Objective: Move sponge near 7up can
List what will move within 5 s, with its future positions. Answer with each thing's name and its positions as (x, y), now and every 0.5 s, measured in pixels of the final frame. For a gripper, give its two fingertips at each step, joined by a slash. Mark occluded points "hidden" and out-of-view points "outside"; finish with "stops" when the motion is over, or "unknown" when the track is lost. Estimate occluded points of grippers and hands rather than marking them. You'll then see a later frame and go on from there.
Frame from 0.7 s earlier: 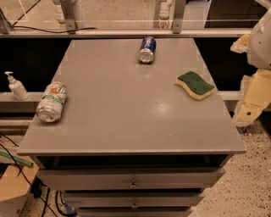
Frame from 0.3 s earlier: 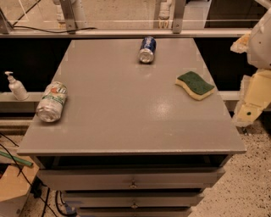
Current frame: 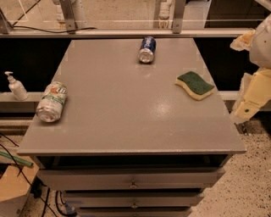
green and yellow sponge: (195, 85) (195, 85) (195, 85) (195, 85) (195, 85) (195, 85) (195, 85) (194, 84) (192, 84) (182, 70) (174, 58)
robot gripper with yellow fingers: (233, 120)/(231, 46) (226, 114)/(226, 45) (218, 109)/(223, 45) (209, 103)/(218, 46) (200, 98)/(212, 50) (194, 97)/(207, 56) (190, 97)/(205, 63) (186, 95)/(198, 67) (181, 92)/(190, 71) (174, 79)/(182, 56) (168, 69)/(174, 43)

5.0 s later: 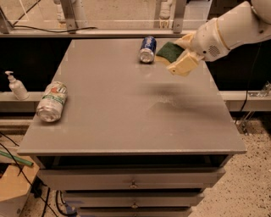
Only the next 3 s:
green and yellow sponge: (174, 58) (150, 64) (125, 69) (100, 83) (92, 95) (91, 104) (91, 114)
robot gripper with yellow fingers: (168, 69)/(174, 43) (144, 75)/(148, 49) (121, 81)/(122, 54) (98, 96)/(94, 69) (91, 106)/(82, 77) (93, 115)/(79, 81) (95, 124)/(75, 85)

